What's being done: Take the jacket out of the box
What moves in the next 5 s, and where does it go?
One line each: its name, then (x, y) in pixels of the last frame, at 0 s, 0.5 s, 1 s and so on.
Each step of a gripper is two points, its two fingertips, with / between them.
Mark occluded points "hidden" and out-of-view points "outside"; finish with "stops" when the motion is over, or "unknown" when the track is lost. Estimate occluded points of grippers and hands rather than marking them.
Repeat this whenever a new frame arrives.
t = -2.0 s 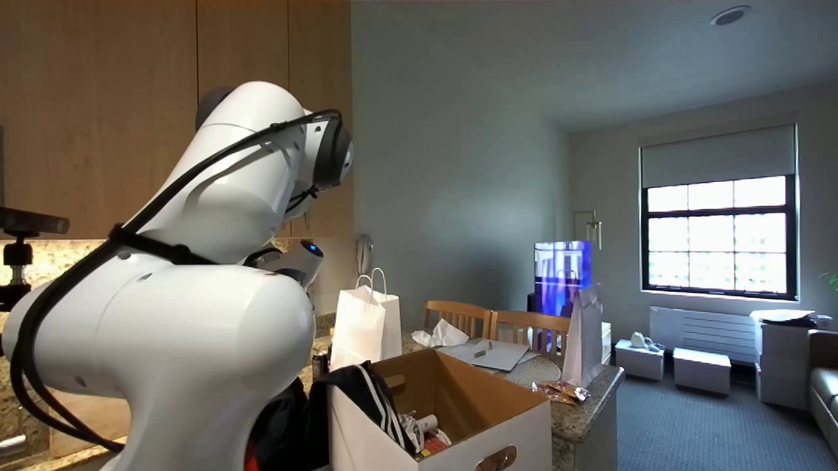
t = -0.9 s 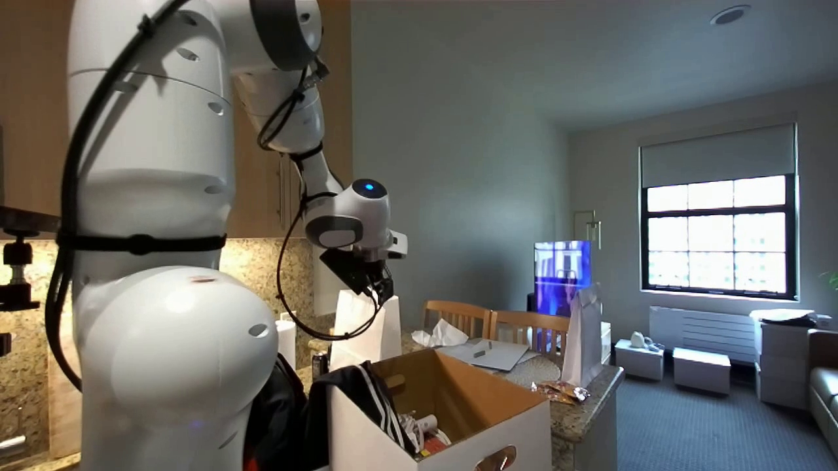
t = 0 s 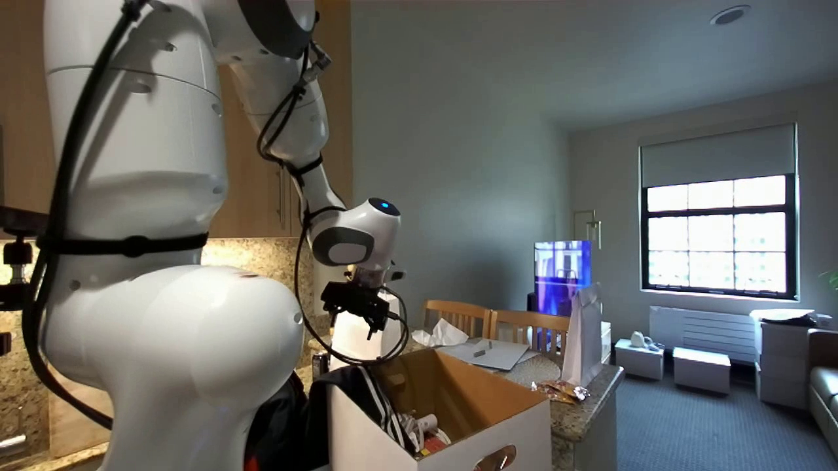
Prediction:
gripper: (366, 338)/(334, 326) (389, 359)/(355, 358) (395, 388)/(360, 385) (383, 390)/(358, 387) (370, 389)/(363, 386) (360, 363)/(357, 361) (338, 313)/(336, 310) (366, 340)/(352, 328) (373, 362)/(341, 344) (374, 380)/(343, 360) (378, 395)/(348, 375)

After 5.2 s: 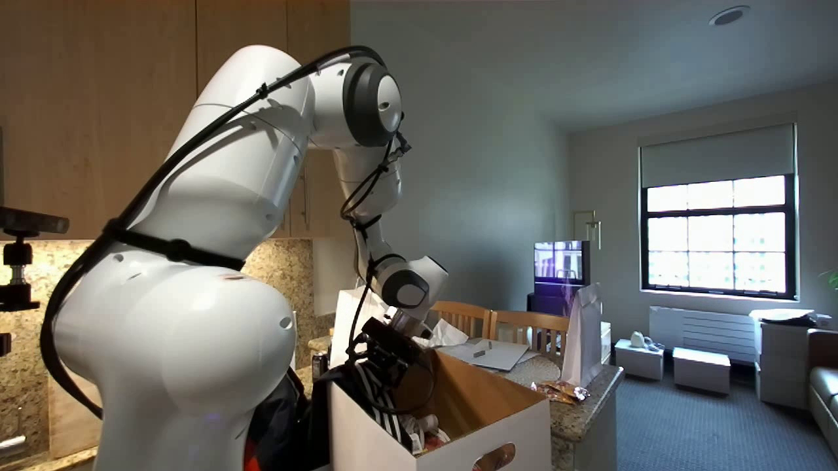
black jacket with white stripes: (340, 416) (340, 416) (338, 411) (327, 400) (303, 396) (282, 400) (274, 408) (275, 410) (277, 414) (278, 419) (278, 422)
gripper: (376, 396)/(348, 375) (361, 389)/(348, 376) (342, 357)/(341, 355) (321, 333)/(320, 329) (267, 312)/(266, 309) (226, 310)/(225, 307) (226, 322)/(224, 319) (250, 327)/(239, 312) (239, 351)/(225, 323) (225, 370)/(214, 338) (236, 357)/(225, 327)

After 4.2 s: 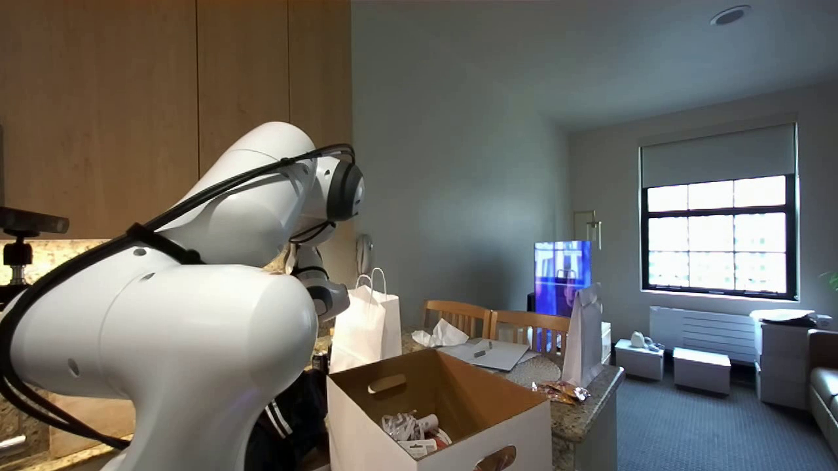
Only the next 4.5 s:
gripper: (228, 363)/(216, 333) (230, 363)/(219, 333) (242, 369)/(231, 339) (249, 405)/(239, 375) (253, 393)/(238, 366) (263, 345)/(239, 327) (319, 307)/(290, 295) (393, 294)/(361, 289) (464, 311)/(426, 314) (471, 324)/(433, 327)

